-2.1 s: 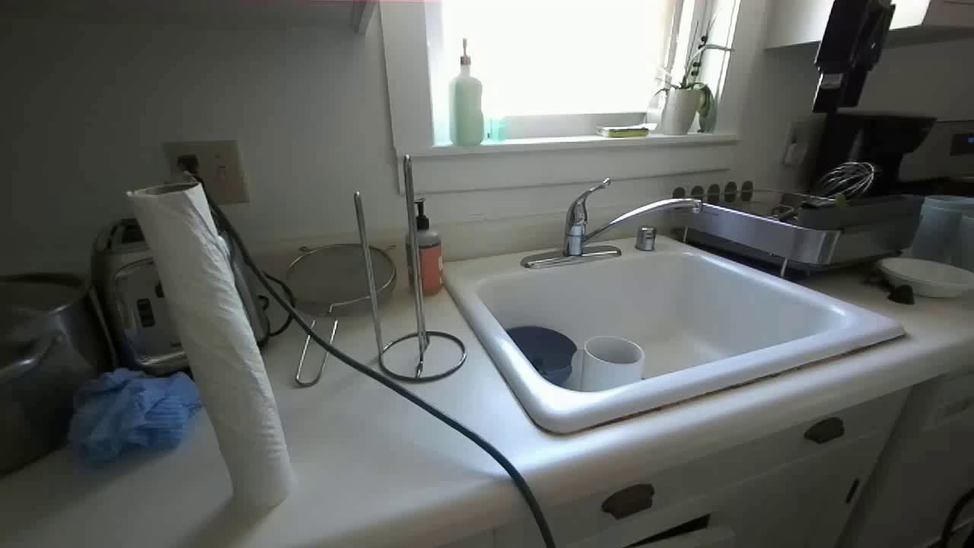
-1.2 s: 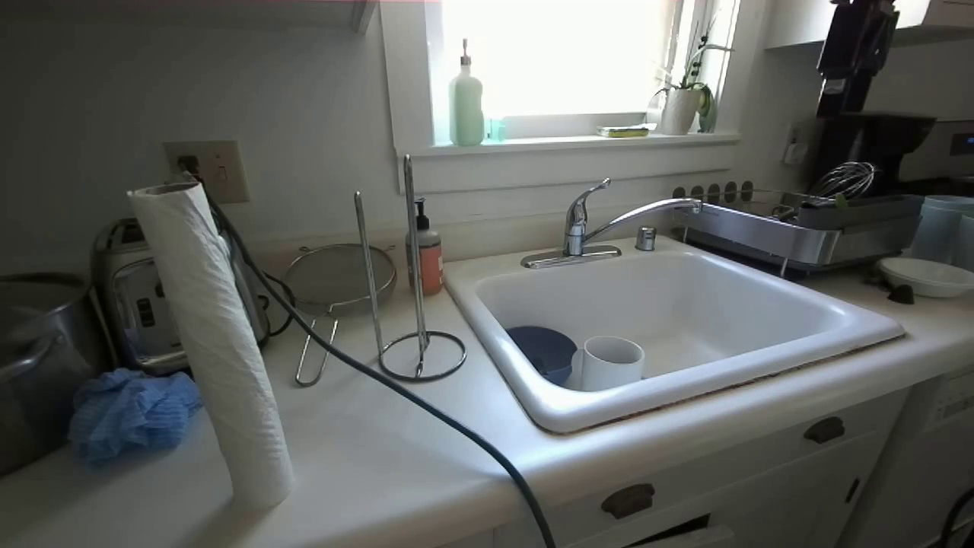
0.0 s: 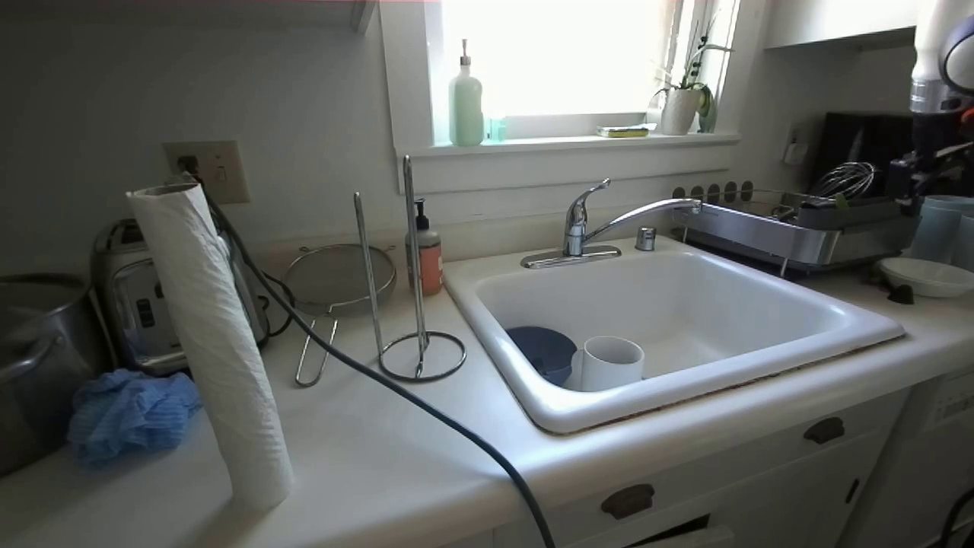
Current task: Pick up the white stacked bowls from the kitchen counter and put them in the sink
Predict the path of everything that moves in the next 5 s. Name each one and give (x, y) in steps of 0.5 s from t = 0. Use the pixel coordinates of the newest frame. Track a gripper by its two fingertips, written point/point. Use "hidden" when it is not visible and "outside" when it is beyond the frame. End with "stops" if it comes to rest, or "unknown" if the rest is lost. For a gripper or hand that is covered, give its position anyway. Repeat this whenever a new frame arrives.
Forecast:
white stacked bowls: (928, 277) (928, 277) (928, 277) (928, 277) (928, 277) (928, 277) (928, 277) (932, 278) (936, 276) (958, 264) (934, 250)
gripper: (966, 191)/(911, 214) outside/(935, 253) outside/(932, 258) (964, 244)/(911, 267) (939, 253)/(899, 270) (921, 262)/(884, 277) (919, 269)/(886, 283) (905, 283)/(898, 287) (909, 280)/(904, 282) (932, 270)/(926, 273) (934, 270)/(931, 274)

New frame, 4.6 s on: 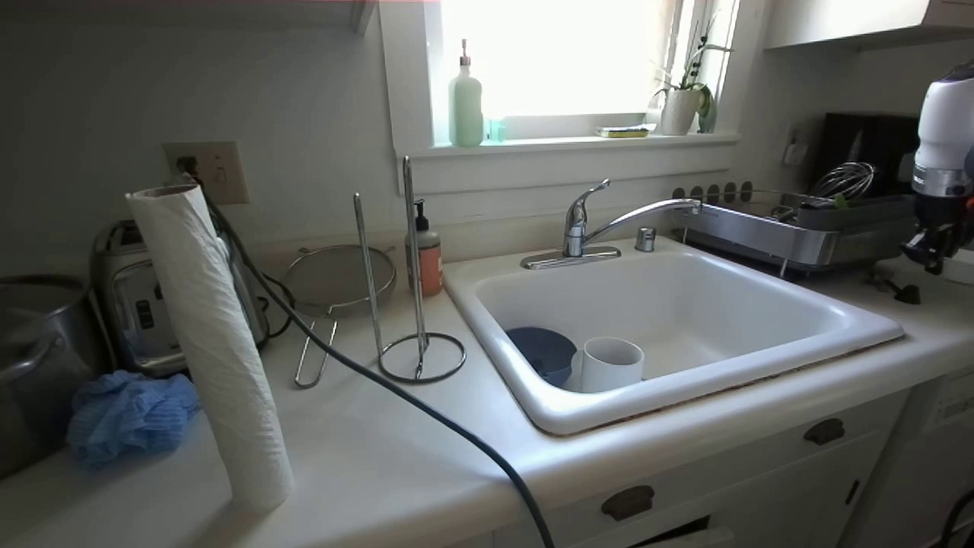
white stacked bowls: (962, 262) (927, 247) (897, 236) (904, 247) (859, 241) (811, 233) (804, 234) (758, 260) (701, 273) (681, 282) (674, 290)
gripper: (938, 269)/(933, 272) (919, 261)/(916, 265) (882, 247)/(881, 252) (899, 260)/(900, 265) (868, 241)/(872, 246) (830, 240)/(835, 245) (830, 240)/(835, 245) (773, 268)/(776, 273) (698, 283)/(698, 287) (660, 289)/(659, 293) (654, 306)/(652, 310)

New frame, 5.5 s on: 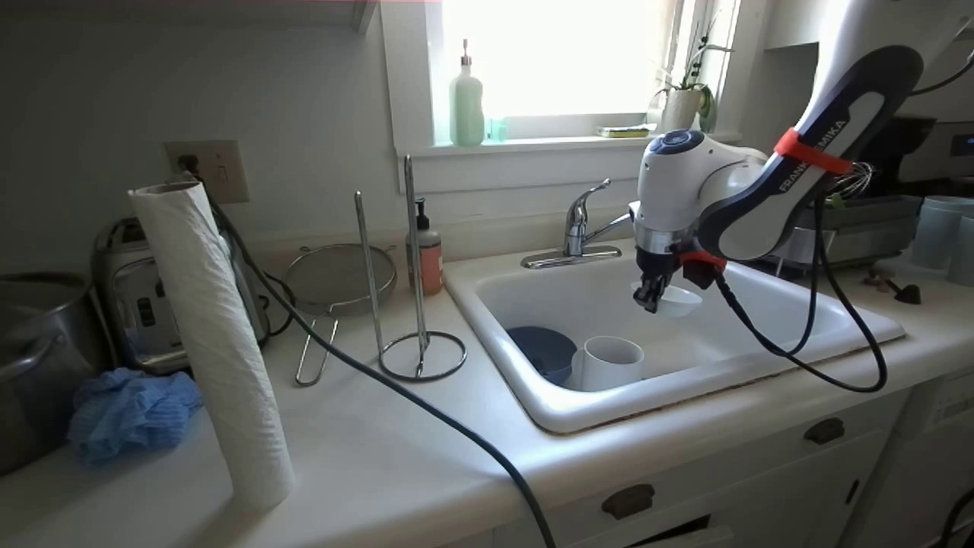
white stacked bowls: (667, 298) (667, 300) (662, 306) (659, 314) (657, 324) (656, 330) stops
gripper: (652, 309)/(649, 312) (652, 310)/(649, 313) (645, 315)/(643, 318) (644, 320)/(641, 323) (640, 334)/(637, 336) (641, 338)/(638, 340) (641, 331)/(631, 339) (646, 328)/(624, 346) (640, 320)/(614, 341) (663, 301)/(631, 317) (690, 255)/(653, 260)

